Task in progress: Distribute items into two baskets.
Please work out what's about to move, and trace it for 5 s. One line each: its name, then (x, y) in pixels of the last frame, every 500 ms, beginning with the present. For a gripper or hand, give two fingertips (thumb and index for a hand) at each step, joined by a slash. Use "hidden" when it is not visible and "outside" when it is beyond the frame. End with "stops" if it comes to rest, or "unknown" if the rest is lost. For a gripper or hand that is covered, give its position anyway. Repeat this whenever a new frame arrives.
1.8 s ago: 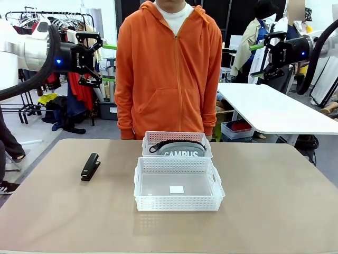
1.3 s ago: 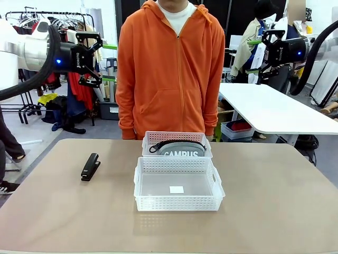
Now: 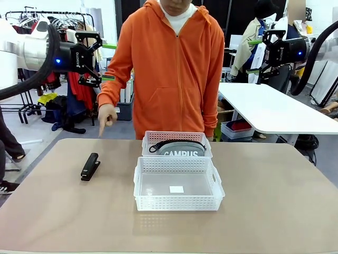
hand on the left: (114, 122)/(100, 137) (110, 126)/(97, 143) (111, 126)/(97, 145) (113, 126)/(100, 145) (115, 126)/(102, 144) (115, 126)/(102, 145) (115, 126)/(103, 145) (116, 126)/(103, 145) (116, 126)/(104, 145) stops
robot's left gripper: (116, 49)/(115, 77) (116, 49)/(115, 77) (116, 49)/(115, 77) (116, 58)/(111, 84) (108, 91)/(92, 106) (106, 105)/(87, 116) (106, 105)/(87, 116) (98, 130)/(76, 131) (91, 150)/(69, 149) (93, 162)/(72, 162) (98, 167)/(78, 166)

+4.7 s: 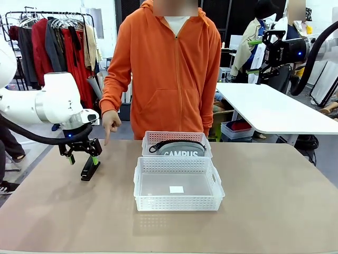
black stapler: (90, 167) (90, 167) (90, 167) (92, 157) (96, 136) (103, 110) (102, 94) (102, 90) stops
hand on the left: (117, 126)/(105, 145) (119, 126)/(107, 145) (120, 126)/(109, 144) (120, 126)/(109, 144) (121, 126)/(110, 144) (122, 126)/(111, 144) (140, 127)/(134, 136) (147, 128)/(143, 133) (145, 128)/(141, 131) (147, 127)/(145, 135) (153, 129)/(151, 142)
robot's left gripper: (95, 164)/(74, 164) (98, 167)/(80, 166) (94, 167)/(86, 166) (93, 162)/(87, 162) (100, 137)/(92, 138) (110, 108)/(102, 108) (109, 91)/(100, 92) stops

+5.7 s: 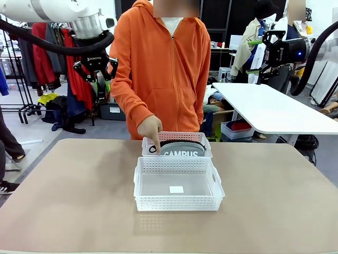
black stapler: (102, 91) (107, 101) (125, 107) (145, 112) (149, 120) (154, 129) (161, 152) (167, 169) (171, 182) (175, 182) (177, 183)
robot's left gripper: (109, 90)/(100, 91) (115, 99)/(107, 98) (129, 107)/(123, 104) (148, 113)/(144, 109) (148, 115)/(145, 111) (156, 128)/(153, 124) (164, 154)/(163, 149) (170, 172)/(169, 166) (174, 185)/(173, 180) (178, 184)/(178, 179) (180, 186)/(179, 181)

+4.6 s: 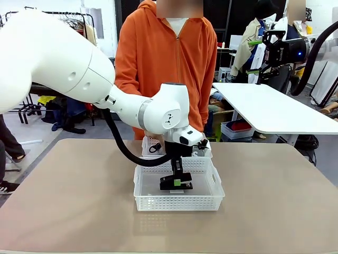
hand on the left: (166, 132)/(165, 154) (166, 132)/(165, 154) (166, 132)/(165, 154) (164, 132)/(163, 154) (162, 131)/(161, 153) (161, 130)/(159, 152) (157, 128)/(157, 147) (142, 124)/(146, 134) (134, 143)/(129, 150) outside outside
robot's left gripper: (179, 185)/(178, 180) (180, 186)/(179, 181) (179, 187)/(178, 182) (180, 188)/(179, 177) (183, 185)/(180, 170) (184, 182)/(180, 168) (184, 183)/(180, 169) (192, 170)/(184, 158) (196, 140)/(179, 134) (190, 136)/(172, 132) (193, 132)/(174, 131)

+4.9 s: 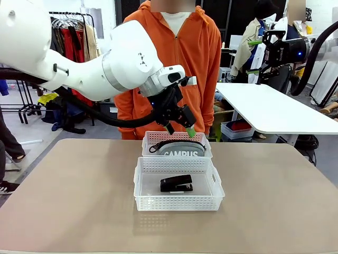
robot's left gripper: (192, 136)/(174, 133) (182, 96)/(163, 107) (156, 58)/(144, 83) (122, 43)/(116, 72) (101, 43)/(99, 73) stops

